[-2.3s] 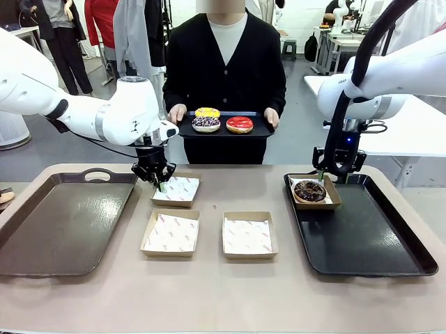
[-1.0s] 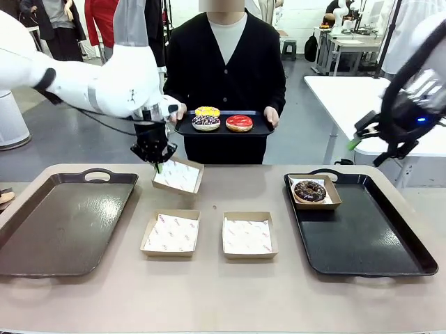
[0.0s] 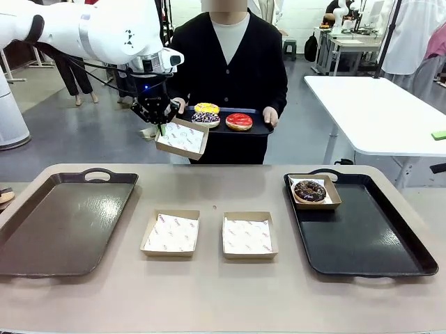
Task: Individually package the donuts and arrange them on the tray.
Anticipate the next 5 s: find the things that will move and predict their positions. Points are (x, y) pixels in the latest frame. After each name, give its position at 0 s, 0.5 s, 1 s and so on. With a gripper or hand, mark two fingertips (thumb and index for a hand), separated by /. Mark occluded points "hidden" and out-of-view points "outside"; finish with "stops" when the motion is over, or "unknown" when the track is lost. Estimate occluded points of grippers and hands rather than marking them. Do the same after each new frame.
paper-lined cardboard box: (183, 139) (183, 140) (183, 140) (183, 140) (183, 140) (183, 142) (183, 142) (183, 142) (177, 140) (151, 131) (122, 134)
yellow frosted donut: (206, 110) (207, 111) (205, 104) (201, 97) (197, 116) (187, 138) (185, 143) (186, 143) (182, 142) (156, 134) (128, 137)
red glazed donut: (239, 122) (239, 124) (239, 126) (238, 126) (239, 127) (240, 127) (235, 128) (229, 130) (225, 131) (229, 129) (232, 128)
purple donut with white sprinkles: (206, 120) (206, 123) (206, 125) (206, 126) (206, 127) (207, 126) (203, 127) (198, 129) (193, 130) (196, 128) (198, 127)
small dark serving tray: (224, 121) (224, 123) (223, 124) (223, 125) (224, 126) (224, 125) (220, 127) (215, 129) (211, 130) (214, 128) (217, 128)
hand on the left: (180, 112)/(176, 118) (194, 114)/(206, 115) (199, 105)/(216, 106) (195, 98)/(214, 100) (189, 120)/(212, 116) (194, 137)/(206, 136) (186, 135)/(191, 137) (175, 128)/(174, 132) (167, 123)/(161, 128) (167, 123)/(162, 128) (169, 123)/(165, 129)
hand on the right: (267, 122)/(272, 127) (267, 123)/(272, 128) (267, 124)/(272, 129) (266, 125)/(272, 129) (266, 125)/(272, 129) (267, 124)/(272, 128) (263, 126)/(268, 130) (257, 128)/(263, 132) (254, 129)/(259, 134) (258, 127)/(263, 132) (261, 126)/(267, 132)
robot's left gripper: (162, 133)/(162, 133) (163, 134)/(162, 134) (163, 134)/(163, 134) (163, 134)/(163, 134) (163, 134)/(163, 134) (163, 134)/(163, 134) (163, 134)/(163, 134) (163, 134)/(163, 134) (163, 134)/(163, 134) (142, 120)/(142, 120) (99, 128)/(99, 128)
robot's right gripper: (431, 170)/(432, 139) (438, 178)/(444, 146) (438, 178)/(444, 146) (438, 178)/(444, 146) (438, 178)/(444, 146) (438, 178)/(444, 146) (438, 178)/(444, 146) (438, 178)/(444, 146) (438, 178)/(444, 146) (429, 163)/(422, 134) (390, 154)/(366, 133)

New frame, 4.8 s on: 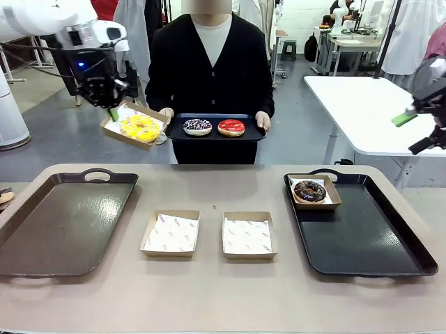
paper-lined cardboard box: (135, 126) (103, 146) (96, 165) (96, 173) (98, 173) (97, 174) (95, 176) (97, 181) (99, 186) (101, 187) (103, 186)
yellow frosted donut: (140, 129) (109, 149) (102, 169) (103, 176) (104, 176) (103, 176) (100, 178) (102, 184) (104, 188) (106, 190) (108, 189)
robot's left gripper: (115, 119)/(114, 119) (82, 140)/(82, 140) (76, 159)/(75, 159) (79, 165)/(79, 165) (78, 167)/(78, 167) (78, 167)/(78, 167) (75, 169)/(74, 169) (77, 177)/(76, 177) (79, 181)/(78, 181) (81, 184)/(80, 184) (82, 183)/(82, 183)
robot's right gripper: (409, 151)/(392, 126) (355, 172)/(326, 157) (322, 197)/(290, 189) (316, 199)/(283, 192) (316, 199)/(283, 192) (316, 199)/(283, 192) (303, 207)/(268, 205) (289, 219)/(255, 217) (289, 225)/(255, 222) (290, 232)/(257, 229) (288, 233)/(255, 230)

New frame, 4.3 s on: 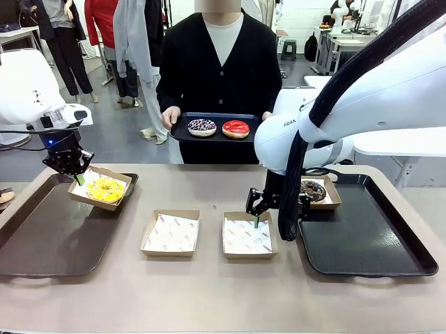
paper-lined cardboard box: (249, 235) (249, 235) (249, 235) (249, 235) (249, 235) (249, 235) (249, 235) (249, 235) (248, 230) (255, 197) (249, 168)
robot's left gripper: (80, 183)/(79, 183) (82, 184)/(81, 184) (84, 181)/(83, 181) (87, 179)/(87, 179) (87, 179)/(86, 179) (92, 178)/(81, 179) (97, 178)/(78, 178) (101, 176)/(73, 176) (101, 173)/(73, 176) (78, 156)/(58, 171) (43, 153)/(43, 179)
robot's right gripper: (291, 229)/(257, 226) (289, 234)/(256, 231) (288, 232)/(254, 229) (288, 233)/(255, 230) (286, 234)/(257, 232) (281, 237)/(262, 235) (272, 238)/(270, 238) (271, 237)/(270, 237) (270, 231)/(269, 231) (279, 196)/(278, 196) (279, 161)/(278, 161)

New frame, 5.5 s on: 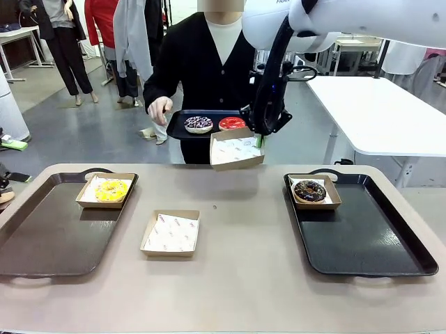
red glazed donut: (232, 125) (231, 125) (228, 114) (220, 111) (232, 138) (235, 146) (234, 147) (234, 148) (234, 148) (235, 147) (238, 147)
purple donut with white sprinkles: (199, 125) (197, 125) (198, 126) (199, 127) (201, 129) (197, 130) (191, 132) (187, 132) (188, 132) (192, 131) (196, 130)
small dark serving tray: (217, 125) (216, 125) (217, 126) (218, 127) (220, 128) (216, 130) (210, 131) (207, 133) (208, 133) (211, 132) (215, 131)
hand on the left: (168, 109)/(163, 122) (217, 109)/(228, 107) (224, 110)/(239, 107) (221, 106)/(235, 107) (239, 129)/(247, 140) (216, 132)/(218, 143) (181, 129)/(178, 137) (159, 128)/(153, 134) (161, 128)/(155, 134) (165, 127)/(159, 133) (169, 126)/(164, 131)
hand on the right: (264, 122)/(269, 127) (263, 122)/(268, 128) (263, 123)/(268, 129) (264, 124)/(269, 129) (265, 125)/(270, 131) (261, 126)/(266, 132) (256, 128)/(261, 133) (253, 129)/(258, 135) (254, 129)/(259, 134) (258, 128)/(263, 133) (261, 127)/(266, 132)
robot's left gripper: (26, 149)/(30, 179) (20, 156)/(20, 186) (23, 156)/(20, 186) (23, 156)/(20, 186) (23, 156)/(20, 186) (23, 156)/(20, 186) (23, 156)/(20, 186) (23, 156)/(20, 186) (23, 156)/(20, 186) (23, 156)/(20, 186) (23, 152)/(19, 180)

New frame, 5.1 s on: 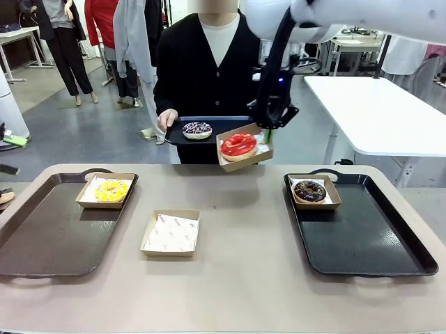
paper-lined cardboard box: (245, 147) (297, 153) (333, 189) (348, 206) (355, 220) (354, 219) (354, 219) (354, 219) (355, 220) (360, 226) (366, 233)
red glazed donut: (238, 147) (289, 153) (324, 189) (339, 207) (345, 220) (344, 219) (344, 219) (344, 220) (345, 220) (350, 226) (356, 233)
robot's left gripper: (25, 146)/(18, 173) (53, 127)/(32, 145) (93, 134)/(63, 140) (124, 155)/(92, 153) (141, 188)/(109, 180) (158, 216)/(125, 211) (164, 224)/(131, 222) (164, 225)/(131, 222) (164, 225)/(131, 222) (165, 232)/(132, 228) (168, 232)/(135, 229)
robot's right gripper: (268, 142)/(267, 142) (323, 152)/(322, 152) (354, 185)/(353, 185) (372, 207)/(371, 207) (378, 222)/(378, 222) (377, 222)/(376, 221) (377, 221)/(376, 221) (377, 221)/(376, 221) (377, 222)/(376, 221) (388, 229)/(387, 229) (387, 235)/(387, 235)

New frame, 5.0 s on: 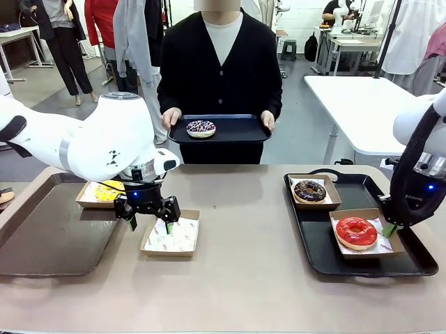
paper-lined cardboard box: (171, 233) (171, 233) (171, 233) (171, 233) (171, 233) (170, 227) (169, 199) (170, 174) (175, 160) (177, 153) (178, 151)
hand on the left: (173, 124)/(169, 129) (174, 124)/(169, 129) (174, 125)/(169, 130) (174, 124)/(169, 130) (174, 124)/(169, 130) (174, 124)/(169, 129) (173, 123)/(168, 128) (173, 122)/(168, 127) (173, 119)/(167, 124) (200, 109)/(194, 115) (200, 123)/(210, 127)
robot's left gripper: (168, 232)/(135, 229) (167, 231)/(134, 230) (159, 230)/(139, 230) (157, 232)/(142, 232) (149, 232)/(149, 232) (149, 231)/(149, 231) (145, 203)/(144, 203) (144, 162)/(144, 162) (150, 154)/(150, 154) (152, 146)/(152, 146) (154, 145)/(154, 145)
robot's right gripper: (387, 235)/(387, 235) (382, 233)/(381, 233) (393, 233)/(369, 227) (397, 231)/(366, 223) (399, 229)/(366, 221) (405, 228)/(372, 219) (429, 217)/(408, 199) outside outside outside outside

